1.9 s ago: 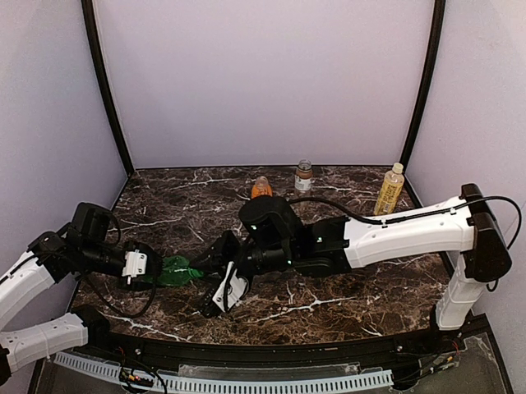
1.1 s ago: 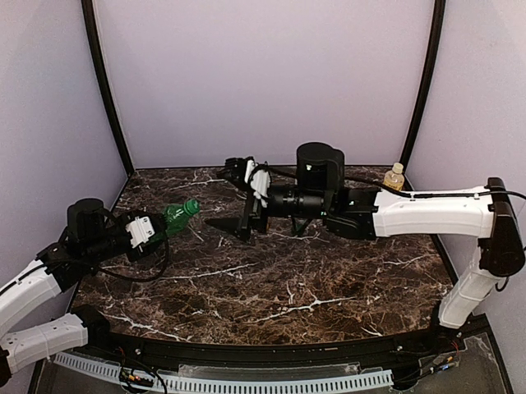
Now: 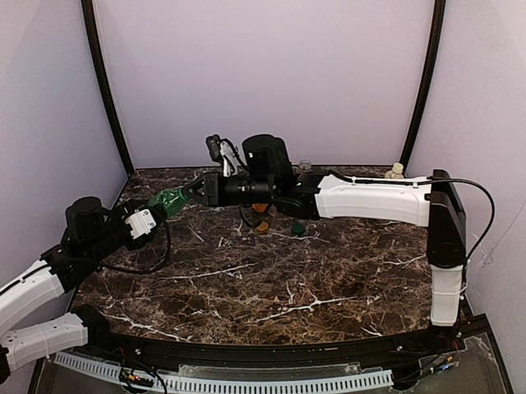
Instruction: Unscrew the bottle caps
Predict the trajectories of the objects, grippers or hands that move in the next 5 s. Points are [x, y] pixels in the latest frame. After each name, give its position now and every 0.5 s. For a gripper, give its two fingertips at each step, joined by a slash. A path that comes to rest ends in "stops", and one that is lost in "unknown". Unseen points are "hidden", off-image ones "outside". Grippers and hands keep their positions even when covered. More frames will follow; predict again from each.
green plastic bottle: [164, 205] [169, 227] [170, 258] [171, 262] [172, 249] [169, 221] [164, 209] [163, 208] [163, 208] [163, 208] [168, 232]
bright green bottle cap: [185, 193] [190, 214] [196, 250] [198, 257] [197, 239] [190, 203] [185, 191] [183, 190] [182, 190] [182, 190] [188, 214]
robot's left gripper: [150, 201]/[160, 220] [154, 212]/[162, 232] [168, 258]/[167, 281] [168, 264]/[165, 288] [169, 258]/[168, 282] [163, 215]/[171, 237] [154, 202]/[165, 222] [153, 201]/[164, 221] [153, 201]/[164, 221] [152, 202]/[163, 222] [162, 228]/[169, 250]
robot's right gripper: [185, 191]/[192, 191] [185, 203]/[189, 199] [199, 262]/[195, 250] [202, 272]/[195, 262] [202, 267]/[190, 222] [203, 235]/[211, 188] [183, 188]/[199, 177] [181, 187]/[192, 182] [182, 187]/[189, 183] [180, 188]/[186, 184] [185, 220]/[187, 211]

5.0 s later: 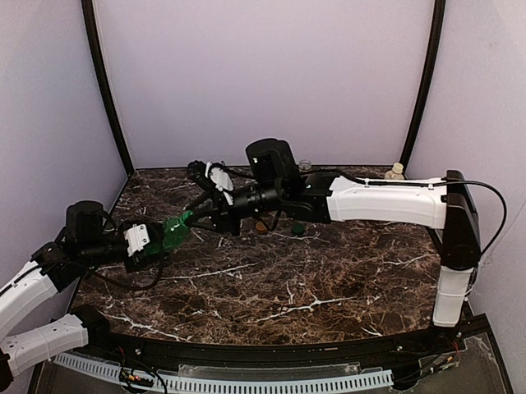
green plastic bottle: [168, 235] [168, 269] [170, 273] [169, 273] [167, 232] [157, 224] [154, 221] [154, 223] [153, 226] [154, 228] [161, 230]
bright green bottle cap: [188, 217] [195, 263] [196, 270] [208, 251] hidden hidden hidden [332, 228] stops
robot's left gripper: [163, 231]/[169, 253] [170, 262]/[169, 285] [169, 267]/[167, 290] [169, 265]/[166, 288] [167, 236]/[173, 257] [156, 236]/[166, 250] [153, 232]/[163, 245] [157, 235]/[165, 249] [158, 237]/[165, 253] [159, 237]/[165, 254] [158, 234]/[167, 258]
robot's right gripper: [185, 224]/[187, 214] [197, 269]/[191, 256] [198, 274]/[191, 263] [207, 261]/[202, 249] [265, 189]/[271, 181] [326, 226]/[333, 224] [325, 228]/[342, 225] [255, 194]/[277, 174] [157, 216]/[162, 188] [145, 210]/[147, 204] [150, 210]/[152, 204]

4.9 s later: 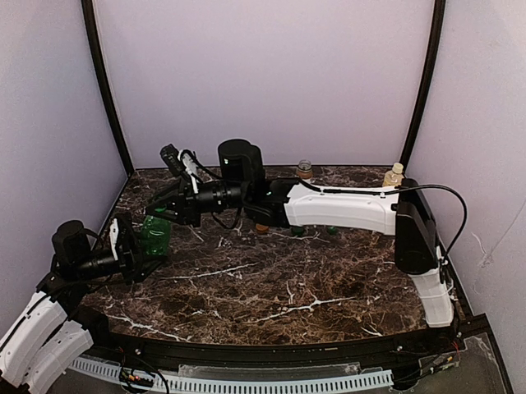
green plastic bottle: [155, 230] [178, 231] [306, 214] [337, 186] [338, 189] stops
yellow-label bottle: [389, 193] [389, 193] [389, 193] [389, 193] [389, 193] [389, 193] [389, 193] [389, 193] [389, 193] [390, 192] [378, 184]
robot's left gripper: [159, 239]/[165, 255] [156, 230]/[168, 259] [154, 229]/[167, 257] stops
robot's right gripper: [149, 210]/[151, 204] [170, 203]/[171, 197] [298, 197]/[302, 191] [332, 166]/[338, 164] [337, 170]/[343, 168] [334, 173]/[346, 171] [327, 170]/[354, 164] [357, 129]/[386, 125] [392, 158]/[412, 159] [392, 168]/[404, 169] [398, 166]/[405, 167]

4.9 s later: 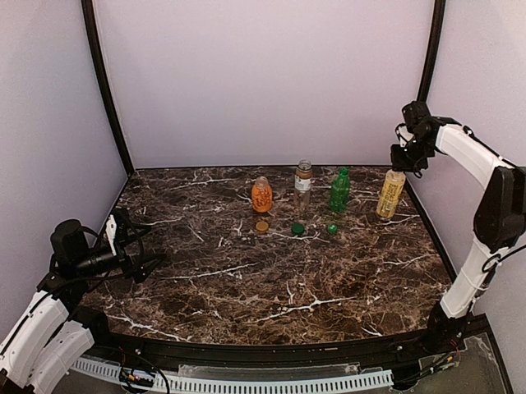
yellow-label bottle: [391, 192] [288, 128] [217, 161] [175, 233] [165, 245] [157, 248] [152, 230] [147, 206] [143, 203] [143, 202] [144, 209]
cream bottle cap: hidden [279, 89] [242, 137] [195, 199] [182, 212] [174, 216] [175, 208] [177, 198] [175, 194] [175, 193] [176, 202]
robot's left gripper: [150, 228]/[165, 255] [150, 228]/[165, 255] [150, 228]/[164, 256] [153, 234]/[165, 262] [158, 243]/[165, 270] [161, 251]/[165, 267] [140, 215]/[150, 233] [134, 196]/[141, 213] stops
robot's right gripper: [396, 168]/[403, 169] [344, 102]/[352, 100] [207, 157]/[209, 149] [197, 206]/[198, 199] [178, 225]/[179, 219] [175, 225]/[176, 218] [177, 196]/[192, 189] [174, 186]/[190, 187] [174, 198]/[183, 199] [173, 196]/[179, 198] [174, 198]/[178, 199]

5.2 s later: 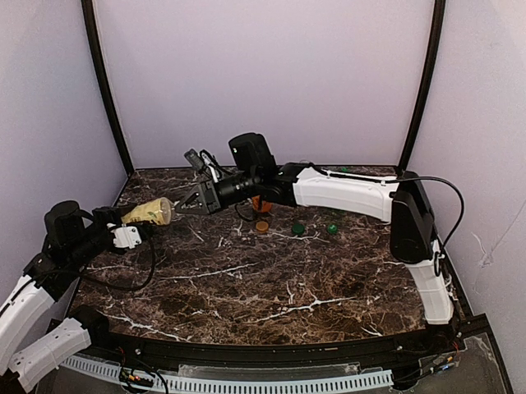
yellow-label bottle: [145, 214] [160, 246] [161, 255] [163, 243] [161, 221] [158, 213] [158, 212] [158, 213] [162, 232] [164, 250] [164, 255]
cream bottle cap: [177, 209] [190, 240] [191, 251] [190, 236] [185, 210] [183, 202] [183, 202] [184, 204] [190, 225] [193, 247] [193, 252]
robot's left gripper: [137, 205]/[142, 222] [150, 239]/[153, 258] [153, 249]/[155, 268] [156, 241]/[158, 261] [148, 215]/[155, 233] [143, 207]/[151, 224] [144, 208]/[151, 225] [144, 208]/[151, 225] [154, 227]/[158, 245] [158, 248]/[159, 267] [157, 248]/[159, 266]
robot's right gripper: [177, 210]/[181, 210] [187, 249]/[186, 237] [191, 258]/[186, 248] [196, 268]/[185, 230] [198, 219]/[203, 178] [189, 191]/[201, 194] [178, 197]/[187, 201] [182, 205]/[187, 207] [192, 237]/[193, 227] [197, 259]/[191, 247] [196, 255]/[190, 246]

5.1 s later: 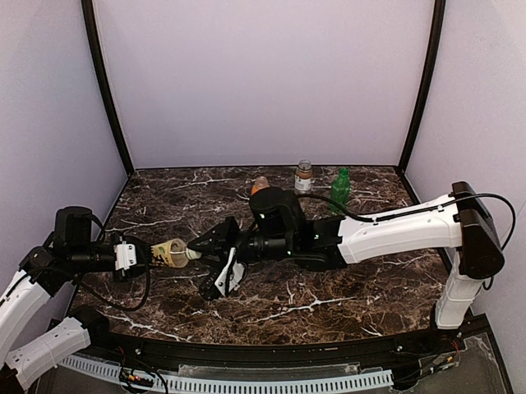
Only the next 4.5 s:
yellow-label bottle: [164, 254] [166, 250] [164, 229] [161, 213] [160, 213] [158, 212] [158, 212] [170, 247] [169, 260] [168, 265]
cream bottle cap: [193, 252] [193, 244] [189, 219] [185, 202] [184, 203] [183, 203] [183, 203] [198, 244] [197, 261] [195, 268]
robot's left gripper: [157, 248]/[159, 265] [157, 245]/[159, 262] [155, 230]/[159, 245] [147, 211]/[153, 225] [146, 211]/[152, 224] [146, 208]/[151, 220] [147, 210]/[152, 222] [162, 241]/[163, 254] [162, 251]/[162, 264] [160, 257]/[160, 269]
robot's right gripper: [196, 255]/[190, 246] [196, 251]/[185, 226] [197, 246]/[193, 197] [197, 162]/[211, 157] [175, 192]/[195, 193] [180, 201]/[191, 202] [181, 206]/[186, 205] [200, 252]/[197, 239] [202, 265]/[195, 256] [202, 260]/[191, 243]

